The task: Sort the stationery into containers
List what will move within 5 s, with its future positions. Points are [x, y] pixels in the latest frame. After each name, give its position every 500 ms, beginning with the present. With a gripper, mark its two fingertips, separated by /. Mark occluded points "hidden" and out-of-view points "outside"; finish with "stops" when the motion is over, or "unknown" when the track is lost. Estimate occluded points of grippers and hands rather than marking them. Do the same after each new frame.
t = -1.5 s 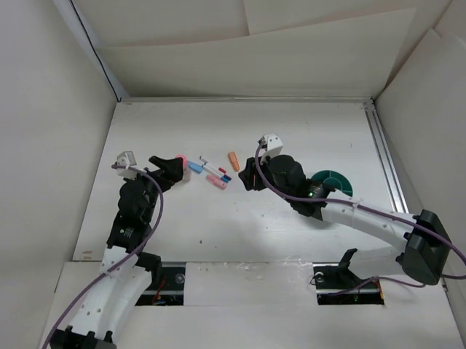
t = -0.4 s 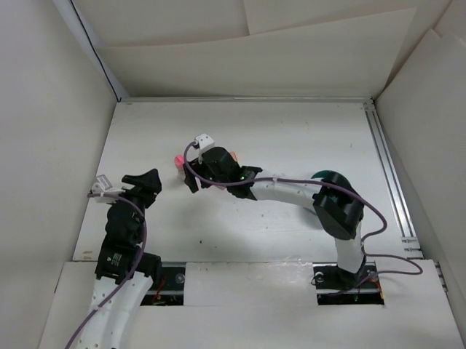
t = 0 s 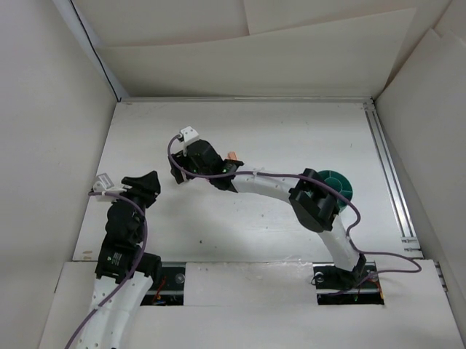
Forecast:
clear tube with pink cap: [181, 169] [182, 169] [183, 169] [208, 158] [319, 128] [336, 158] [337, 173] [333, 181] [329, 184] hidden [331, 185]
left gripper: [154, 171]/[157, 173] [156, 170]/[160, 172] [159, 168]/[162, 170] [164, 168]/[168, 171] [187, 175]/[189, 178] [190, 175]/[192, 178] [190, 175]/[193, 178] [190, 175]/[193, 178] [191, 175]/[193, 178] [185, 176]/[187, 179] [182, 181]/[184, 183]
right gripper: [179, 183]/[171, 161] [180, 179]/[173, 161] [180, 175]/[175, 160] [205, 161]/[203, 148] [320, 132]/[322, 117] [340, 161]/[335, 151] [343, 174]/[336, 166] [340, 180]/[332, 171] [342, 185]/[328, 171] [285, 173]/[276, 160] [218, 172]/[211, 158]

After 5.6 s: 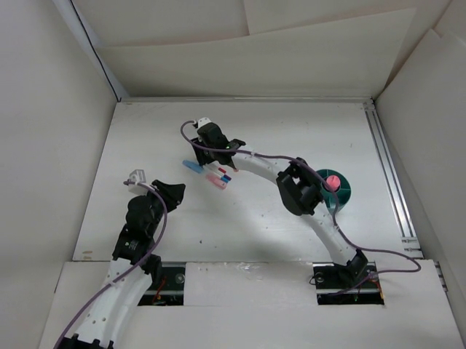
white marker with red cap: [213, 165] [213, 165] [215, 165] [214, 166] [230, 144] [323, 123] [332, 151] [324, 161] hidden hidden hidden
white marker with purple cap: [218, 172] [218, 172] [211, 179] stops
white marker with blue cap: [215, 174] [215, 174] [208, 180] stops
pink highlighter: [216, 182] [216, 182] [204, 193] stops
left gripper: [183, 183]/[186, 186] [182, 184]/[184, 187] [181, 185]/[183, 188] [181, 185]/[183, 188] [183, 185]/[186, 188] [191, 183]/[194, 185] stops
right gripper: [202, 165]/[198, 155] [204, 168]/[202, 158] [206, 166]/[212, 160] [208, 166]/[213, 163] [227, 142]/[231, 141] [322, 130]/[325, 125] [328, 153]/[327, 149] [320, 166]/[319, 161] [315, 175]/[313, 171] [311, 182]/[307, 178] [311, 187]/[305, 180]

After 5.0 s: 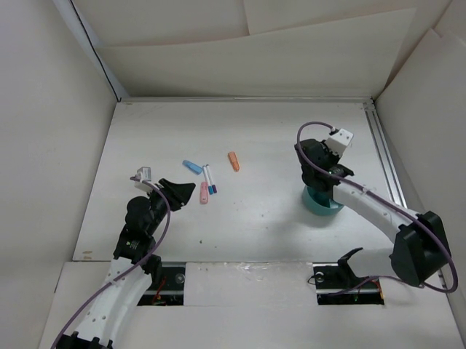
white marker with purple cap: [211, 179] [211, 179] [211, 179] [211, 179] [213, 178] [256, 153] [291, 132] hidden hidden hidden hidden
right gripper: [312, 188]/[305, 180] [275, 185]/[274, 180] [225, 180]/[232, 178] [210, 177]/[218, 175] [209, 175]/[215, 174] [258, 150]/[264, 150] [304, 131]/[310, 132] [334, 145]/[335, 138] [359, 156]/[355, 145] [306, 166]/[306, 158] [253, 176]/[257, 170]

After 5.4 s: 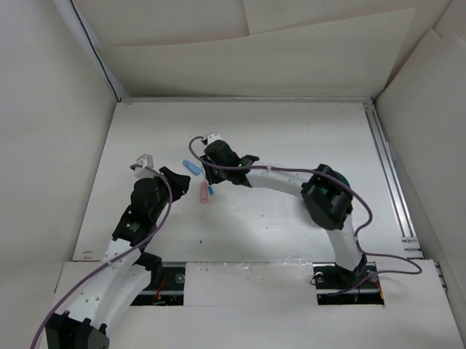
white marker with blue cap: [208, 180] [208, 179] [212, 176] [234, 162] [275, 152] [326, 153] [319, 160] hidden hidden hidden [316, 149]
left gripper: [189, 176]/[191, 179] [186, 176]/[188, 178] [185, 177]/[187, 179] [188, 179]/[190, 182] [192, 183]/[194, 186] [197, 187]/[198, 190] [197, 190]/[199, 194] [197, 190]/[198, 194] [197, 191]/[198, 194] [200, 191]/[201, 194] [206, 189]/[208, 193]
right gripper: [208, 184]/[216, 181] [204, 181]/[211, 179] [208, 175]/[213, 174] [230, 159]/[235, 158] [272, 151]/[275, 149] [325, 157]/[323, 151] [314, 172]/[313, 167] [306, 181]/[303, 176] [299, 181]/[294, 176] [308, 173]/[302, 167] [330, 157]/[325, 149]

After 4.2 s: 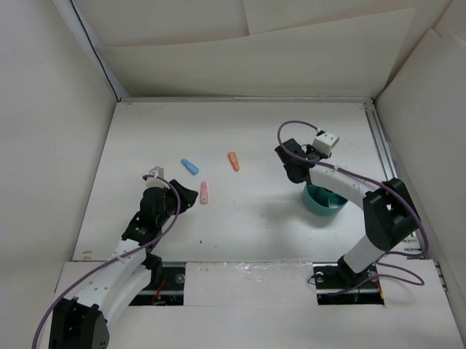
left gripper: [197, 191]/[198, 194] [202, 190]/[203, 194] [226, 182]/[226, 186] [267, 166]/[263, 171] [287, 151]/[282, 160] [303, 137]/[295, 154] [307, 129]/[298, 151] [288, 140]/[282, 155] [266, 154]/[263, 160] [257, 160]/[256, 164] [252, 167]/[250, 171]
right gripper: [295, 182]/[289, 177] [317, 166]/[312, 159] [338, 151]/[334, 144] [351, 142]/[346, 136] [347, 145]/[341, 138] [345, 138]/[339, 130] [343, 134]/[340, 127] [340, 142]/[335, 133] [336, 153]/[328, 140] [330, 149]/[321, 137] [325, 146]/[318, 136]

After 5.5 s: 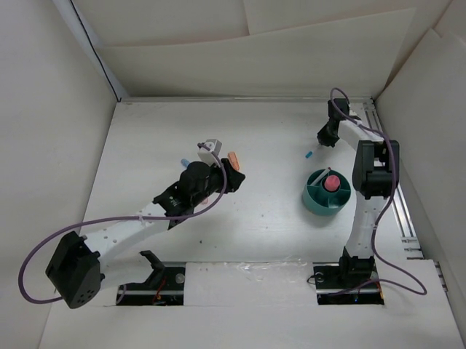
white marker with blue cap: [316, 148] [313, 148] [314, 147] [314, 147] [313, 146] [313, 141] [319, 133] [324, 151] hidden hidden hidden
left gripper: [245, 174]/[244, 179] [247, 177]/[246, 180] [249, 177]/[248, 181] [249, 180]/[248, 183] [247, 182]/[246, 186] [246, 185]/[245, 188] [247, 185]/[246, 188] [247, 185]/[247, 188] [245, 186]/[245, 190] [240, 186]/[240, 190] [237, 186]/[236, 190]
right gripper: [321, 145]/[317, 138] [325, 135]/[319, 129] [327, 139]/[317, 130] [324, 144]/[314, 135] [321, 141]/[314, 135] [319, 134]/[316, 129] [324, 128]/[321, 123] [324, 151]/[321, 146] [307, 178]/[302, 173] [299, 183]/[293, 177] [295, 185]/[288, 179]

